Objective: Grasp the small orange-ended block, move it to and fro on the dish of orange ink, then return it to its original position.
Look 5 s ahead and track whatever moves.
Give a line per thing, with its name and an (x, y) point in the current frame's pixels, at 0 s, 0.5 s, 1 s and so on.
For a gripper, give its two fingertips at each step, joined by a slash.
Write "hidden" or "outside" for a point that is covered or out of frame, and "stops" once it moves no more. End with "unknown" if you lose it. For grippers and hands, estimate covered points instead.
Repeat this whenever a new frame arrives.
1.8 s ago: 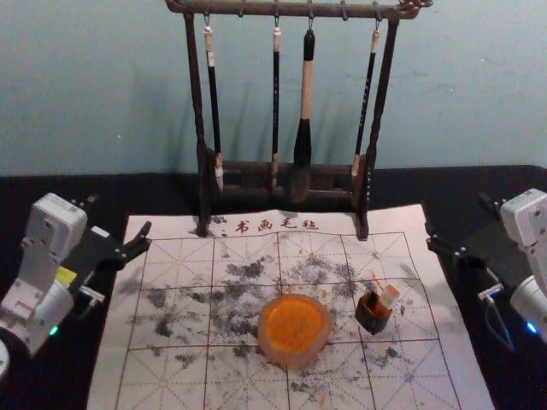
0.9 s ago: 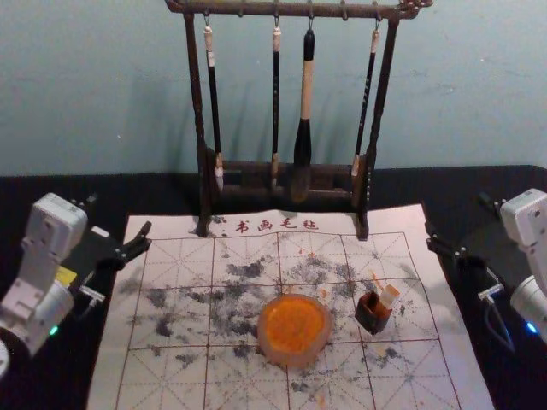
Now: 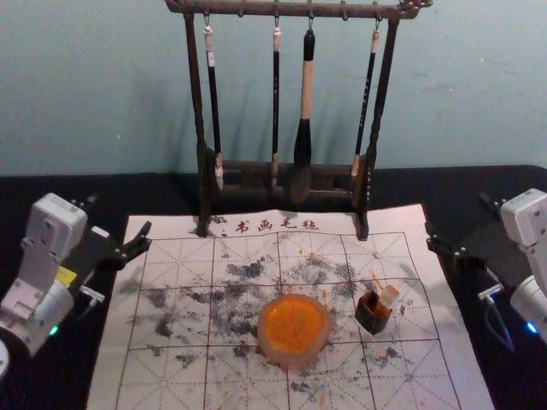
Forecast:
robot's right gripper: (431, 223)/(480, 196) (431, 222)/(480, 196) (431, 222)/(480, 195) (431, 224)/(480, 196) (424, 235)/(473, 205) (402, 257)/(447, 222) (384, 286)/(422, 252) (377, 299)/(413, 270) (374, 302)/(409, 274) (369, 304)/(403, 276) (368, 305)/(401, 278)

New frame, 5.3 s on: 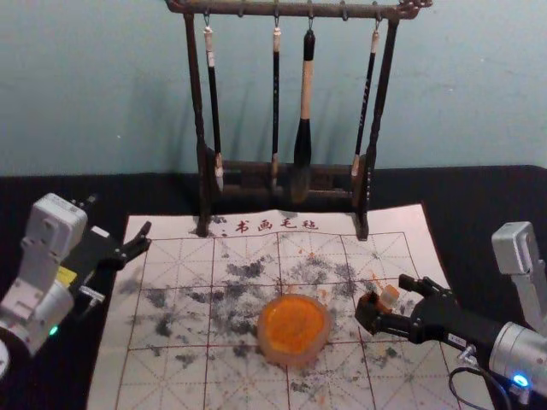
small orange-ended block: (385, 302) (385, 301) (386, 301) (385, 300) (384, 296) (371, 283) (358, 270) (325, 289) (300, 307) (289, 310) (285, 308)
robot's right gripper: (368, 304)/(401, 278) (375, 298)/(394, 283) (385, 293)/(389, 290) (385, 293)/(389, 290) (383, 287)/(386, 284) (387, 265)/(391, 262) (363, 253)/(366, 249) (320, 280)/(323, 276) (294, 299)/(296, 294) (282, 305)/(285, 300) (280, 300)/(283, 295)

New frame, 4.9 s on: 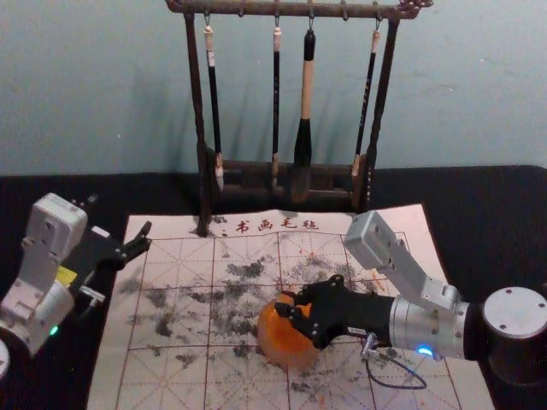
small orange-ended block: (283, 310) (294, 298) (301, 305) (296, 317) (286, 313) (291, 298) (304, 296) (303, 300) (294, 301) (292, 303) (295, 306)
dish of orange ink: (294, 330) (294, 330) (294, 330) (294, 330) (293, 329) (298, 323) (301, 319) stops
robot's right gripper: (279, 302)/(282, 297) (290, 287)/(292, 283) (298, 294)/(301, 289) (291, 312)/(294, 306) (278, 306)/(280, 300) (285, 287)/(288, 282) (301, 285)/(303, 280) (302, 301)/(305, 296) (287, 301)/(289, 296) (292, 281)/(295, 276) (307, 278)/(310, 273)

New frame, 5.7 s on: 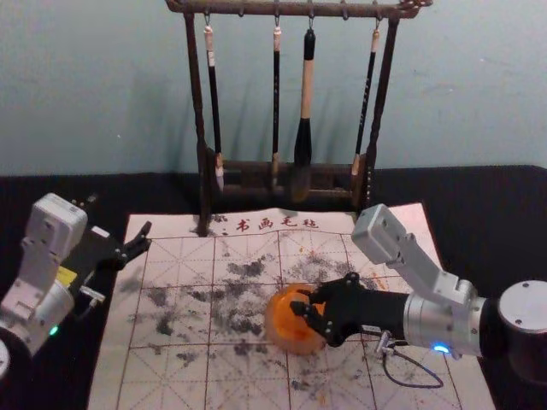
small orange-ended block: (300, 309) (297, 300) (301, 291) (311, 290) (318, 289) (342, 276) (372, 271) (379, 279) (378, 290) (373, 297) (372, 299)
robot's right gripper: (294, 301)/(297, 296) (286, 293)/(289, 288) (298, 277)/(301, 272) (309, 280)/(312, 275) (307, 283)/(310, 278) (340, 262)/(343, 258) (371, 259)/(374, 254) (376, 268)/(379, 264) (373, 280)/(377, 276) (368, 288)/(372, 284) (368, 292)/(371, 288)

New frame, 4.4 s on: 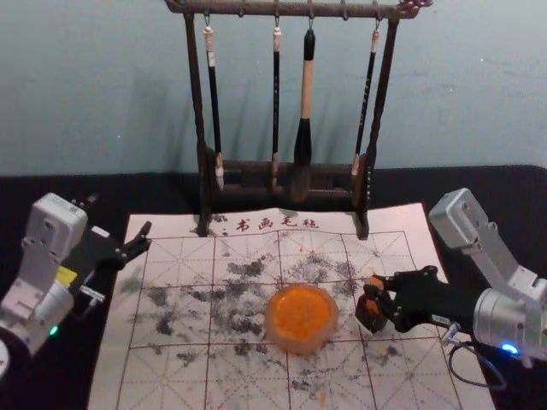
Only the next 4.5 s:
small orange-ended block: (373, 296) (372, 299) (372, 300) (374, 298) (376, 296) (377, 304) (377, 309) stops
robot's right gripper: (369, 286)/(372, 282) (368, 292)/(371, 288) (368, 292)/(372, 288) (363, 295)/(373, 283) (354, 304)/(380, 274) (352, 309)/(384, 270) (357, 275)/(394, 240) (420, 237)/(471, 214) (436, 260)/(488, 241) (434, 259)/(486, 239)

